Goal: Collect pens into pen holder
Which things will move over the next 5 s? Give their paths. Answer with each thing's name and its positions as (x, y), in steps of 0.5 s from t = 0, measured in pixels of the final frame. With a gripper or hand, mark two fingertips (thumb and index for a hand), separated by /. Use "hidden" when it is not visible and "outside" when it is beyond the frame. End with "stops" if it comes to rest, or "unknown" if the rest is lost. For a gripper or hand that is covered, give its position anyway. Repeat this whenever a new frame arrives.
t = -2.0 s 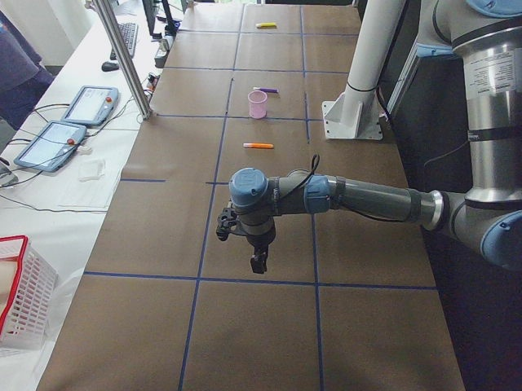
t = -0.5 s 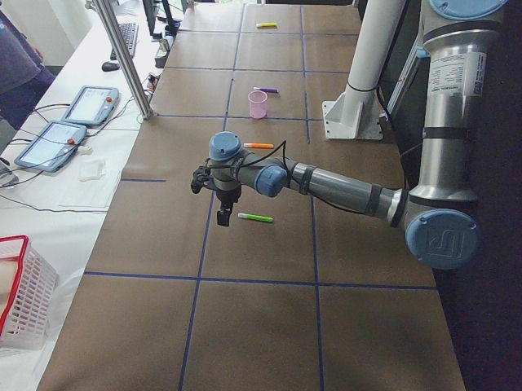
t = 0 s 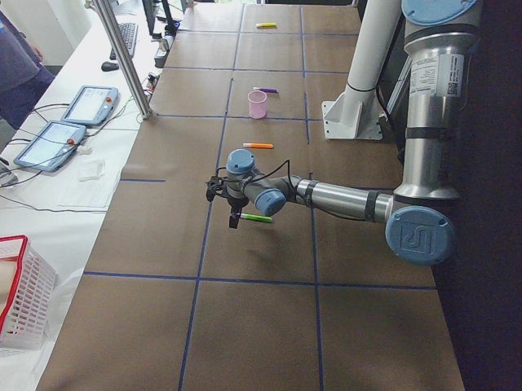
green pen: (255, 218) (255, 218) (255, 218) (254, 215) (252, 211) (245, 198) (225, 162) (237, 130) (250, 98) (253, 85) (248, 85)
robot's left gripper: (236, 226)/(241, 206) (245, 226)/(249, 207) (248, 225)/(251, 210) (248, 225)/(252, 211) (249, 219)/(250, 216) (241, 204)/(242, 201) (220, 166)/(219, 162) (221, 111)/(221, 108) (249, 88)/(250, 85) (245, 79)/(246, 76) (241, 81)/(242, 79)

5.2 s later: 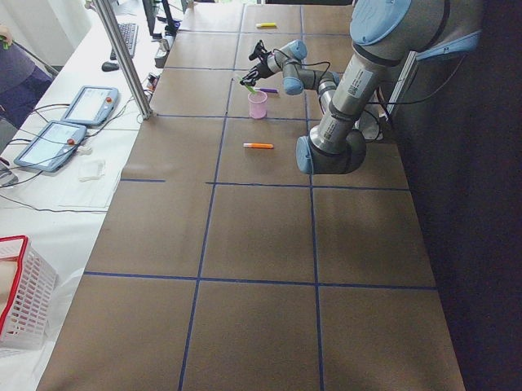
green pen: (246, 85) (247, 90) (252, 98) (257, 103) stops
yellow pen: (266, 25) (266, 25) (266, 25) (266, 25) (266, 25) (266, 25) (266, 25) (266, 25) (266, 25) (264, 24) (258, 18)
reacher stick with green handle: (31, 55) (31, 51) (31, 50) (30, 50) (28, 47) (27, 44) (26, 44) (25, 52) (25, 59) (24, 64) (22, 65)
hand on the left: (11, 38)/(8, 46) (8, 40)/(6, 47) (9, 40)/(6, 48) (9, 40)/(7, 47) (8, 39)/(6, 47) (7, 37)/(5, 46) (7, 42)/(4, 51) (7, 58)/(5, 68) (7, 75)/(6, 85) (7, 88)/(6, 98) (7, 93)/(5, 101)
robot's left gripper: (241, 84)/(242, 82) (244, 89)/(245, 86) (246, 91)/(251, 79) (250, 97)/(255, 85) (249, 118)/(256, 105) stops
robot's right gripper: (268, 2)/outside (268, 2)/outside (268, 2)/outside (269, 3)/outside (270, 7)/(268, 1) (267, 18)/(266, 12) (264, 25)/(263, 19) (263, 26)/(262, 21) (263, 27)/(262, 23) (263, 26)/(262, 25) (257, 23)/(256, 22)

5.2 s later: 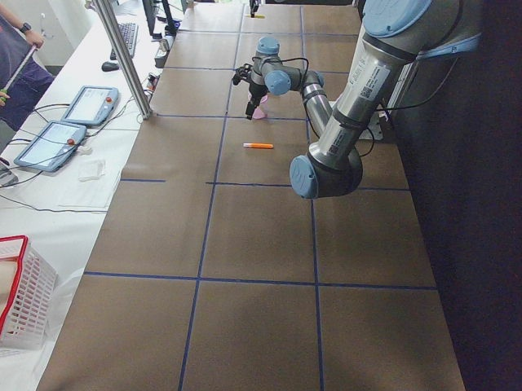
yellow pen: (255, 16) (247, 17) (239, 18) hidden hidden hidden hidden hidden hidden hidden hidden
hand on the left: (7, 95)/(5, 103) (8, 96)/(5, 104) (8, 97)/(6, 105) (8, 98)/(5, 106) (7, 99)/(4, 106) (7, 99)/(3, 106) (7, 98)/(4, 105) (7, 97)/(4, 104) (8, 95)/(5, 102) (11, 91)/(8, 98) (14, 86)/(11, 94)
robot's left gripper: (249, 119)/(256, 107) (250, 127)/(258, 114) (248, 131)/(256, 118) (248, 131)/(256, 118) (249, 130)/(255, 117) (249, 130)/(255, 116) (249, 130)/(255, 116) (249, 130)/(255, 116) (250, 132)/(255, 118) (251, 140)/(254, 126) (253, 145)/(255, 135)
robot's right gripper: (252, 18)/(251, 17) (240, 6)/(240, 5) (233, 13)/(233, 13) (234, 39)/(234, 38) (243, 65)/(244, 64) (247, 77)/(247, 76) (247, 84)/(248, 83) (248, 88)/(251, 82) (250, 82)/(253, 73) (247, 68)/(249, 58) (248, 62)/(249, 53)

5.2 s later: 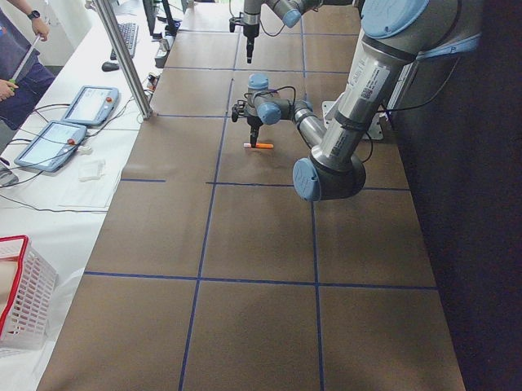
orange pen: (259, 146) (259, 146) (257, 136) (251, 107) (247, 85) (245, 80) (248, 86) (253, 96) (257, 105) stops
reacher stick with green handle: (24, 60) (24, 61) (24, 62) (26, 63) (31, 56) (42, 32) (41, 27) (39, 24) (43, 31) (40, 36) (36, 40)
hand on the right: (38, 35)/(43, 41) (37, 35)/(43, 40) (38, 36)/(44, 40) (43, 39)/(48, 43) (47, 42)/(52, 46) (51, 44)/(56, 48) (53, 46)/(58, 50) (54, 48)/(60, 53) (51, 50)/(57, 55) (48, 53)/(53, 58) (45, 56)/(50, 60)
hand on the left: (16, 85)/(12, 93) (14, 87)/(11, 95) (13, 88)/(10, 96) (13, 88)/(9, 96) (15, 69)/(13, 77) (25, 10)/(27, 19) (22, 5)/(22, 12) (18, 2)/(17, 8) (24, 5)/(25, 12) (23, 16)/(25, 23) (22, 27)/(24, 34)
robot's left gripper: (254, 147)/(255, 137) (255, 149)/(256, 141) (253, 142)/(254, 140) (240, 113)/(240, 110) (244, 83)/(244, 81) (240, 80)/(241, 77) (245, 88)/(246, 85) (247, 92)/(249, 86) (253, 86)/(257, 70) (252, 103)/(255, 89) (248, 118)/(252, 103)
robot's right gripper: (248, 63)/(249, 53) (248, 62)/(249, 53) (248, 62)/(249, 53) (249, 62)/(249, 53) (248, 62)/(249, 53) (249, 62)/(250, 53) (249, 62)/(250, 53) (249, 62)/(250, 53) (248, 62)/(250, 53) (250, 66)/(252, 56) (255, 75)/(257, 65)

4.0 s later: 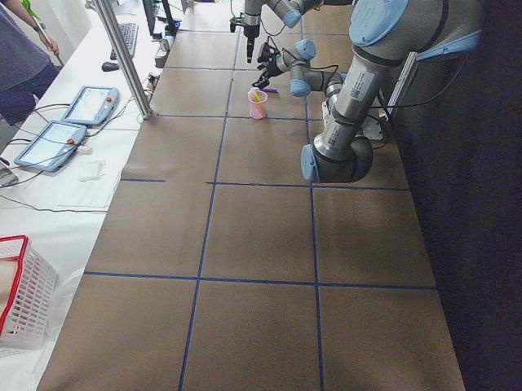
purple pen: (265, 90) hidden hidden hidden hidden hidden hidden hidden (246, 64) stops
reacher stick with green handle: (43, 31) (39, 36) (36, 41) (36, 46) (39, 52) (39, 53) (39, 54) (38, 54) (38, 54) (40, 53) (43, 51)
hand on the right: (51, 50)/(57, 55) (48, 53)/(53, 58) (44, 56)/(49, 60) (43, 58)/(47, 62) (42, 59)/(47, 64) (42, 60)/(46, 64) (41, 61)/(45, 65) (40, 61)/(45, 65) (40, 61)/(45, 65) (42, 59)/(47, 63) (45, 56)/(50, 60)
hand on the left: (24, 5)/(25, 12) (23, 16)/(25, 23) (22, 28)/(24, 34) outside outside outside outside outside outside outside (33, 38)/(37, 46)
robot's left gripper: (253, 86)/(257, 70) (252, 104)/(255, 89) (248, 118)/(252, 104) (248, 117)/(253, 101) (249, 114)/(253, 99) (249, 114)/(254, 99) (249, 114)/(254, 99) (249, 114)/(254, 99) (249, 118)/(254, 103) (248, 128)/(252, 114) (248, 130)/(252, 116)
robot's right gripper: (248, 62)/(250, 53) (250, 67)/(252, 57) (256, 75)/(258, 65) (254, 83)/(256, 75) (254, 88)/(256, 82) (258, 91)/(259, 85) (261, 92)/(262, 88) (263, 91)/(263, 89) (250, 76)/(250, 74) (239, 61)/(239, 60) (241, 65)/(242, 64)

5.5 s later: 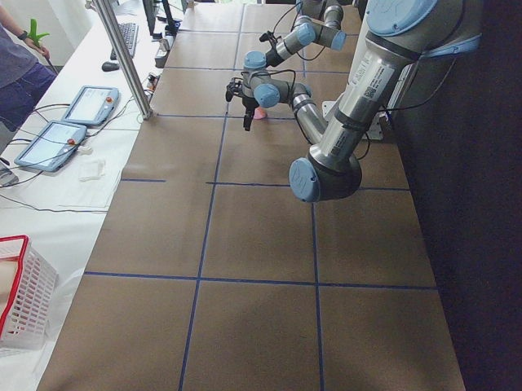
reacher stick with green handle: (41, 49) (51, 45) (57, 41) hidden hidden hidden (2, 33) (31, 22) (34, 25) (29, 31) (14, 37)
hand on the right: (43, 55)/(48, 59) (51, 52)/(55, 57) (57, 46)/(62, 51) outside outside outside outside (27, 10)/(20, 10) (28, 12)/(21, 8) (23, 15)/(16, 12) (7, 21)/(2, 24)
hand on the left: (29, 39)/(33, 46) (42, 34)/(46, 42) outside outside outside outside outside outside outside (9, 69)/(10, 76) (21, 33)/(27, 43)
robot's left gripper: (248, 131)/(252, 116) (248, 131)/(252, 116) (248, 130)/(252, 116) (248, 130)/(252, 116) (248, 130)/(252, 115) (243, 131)/(249, 117) (226, 143)/(235, 128) (206, 177)/(220, 160) (206, 218)/(219, 197) (233, 263)/(243, 237) (252, 281)/(259, 253)
robot's right gripper: (247, 76)/(249, 75) (250, 79)/(251, 78) (251, 81)/(253, 80) (252, 83)/(258, 78) (252, 77)/(259, 71) (252, 66)/(258, 57) (249, 47)/(250, 37) (254, 17)/(250, 9) outside outside outside

